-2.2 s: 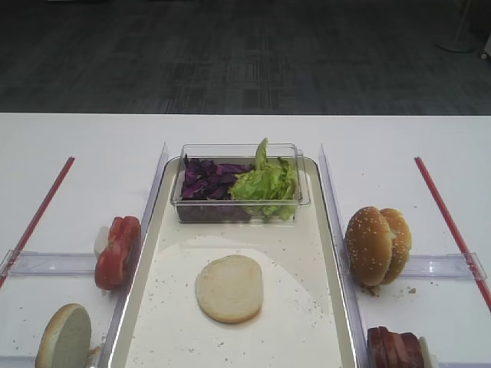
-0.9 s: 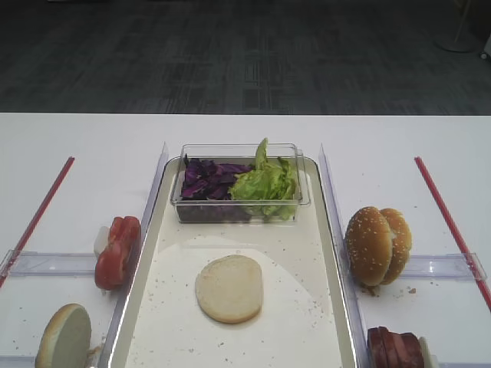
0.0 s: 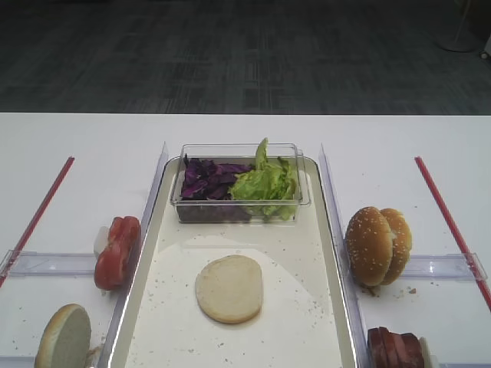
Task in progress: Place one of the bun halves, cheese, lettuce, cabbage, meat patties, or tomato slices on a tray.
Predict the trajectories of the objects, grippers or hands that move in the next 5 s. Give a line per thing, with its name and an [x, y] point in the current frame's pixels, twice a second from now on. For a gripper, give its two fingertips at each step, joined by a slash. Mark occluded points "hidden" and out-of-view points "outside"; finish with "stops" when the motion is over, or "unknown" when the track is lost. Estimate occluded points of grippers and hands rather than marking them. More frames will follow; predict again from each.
black robot gripper: outside outside outside outside [382, 151]/[446, 150] [336, 159]/[398, 154] [298, 168]/[358, 159] [267, 177]/[327, 165] [237, 186]/[296, 171] [236, 187]/[284, 176] [244, 193]/[279, 184]

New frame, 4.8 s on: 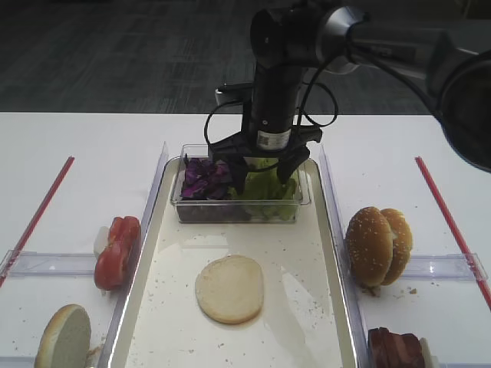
green lettuce leaf: [259, 185] [259, 186] [259, 187] [257, 181] [256, 163] [283, 191] [310, 219] [288, 239] [256, 258] [226, 277] [226, 275]
black robot gripper: [239, 193]/[283, 183] [251, 192]/[272, 185] [259, 189]/[263, 189] [258, 180]/[262, 179] [259, 152]/[263, 151] [285, 179]/[290, 177] [311, 205]/[316, 204] [288, 226]/[293, 224] [255, 245]/[260, 244] [224, 264]/[229, 263] [222, 262]/[227, 261]

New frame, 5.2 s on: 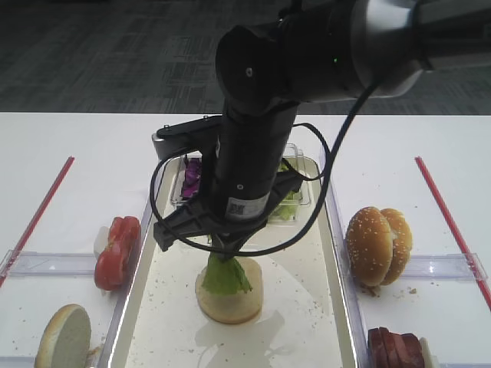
black robot gripper: [222, 261]/[226, 261] [238, 242]/[258, 237] [255, 222]/[290, 214] [271, 202]/[322, 191] [352, 164]/[406, 160] [422, 139]/[480, 141] [452, 193]/[489, 196] [485, 255]/[489, 257] outside outside outside

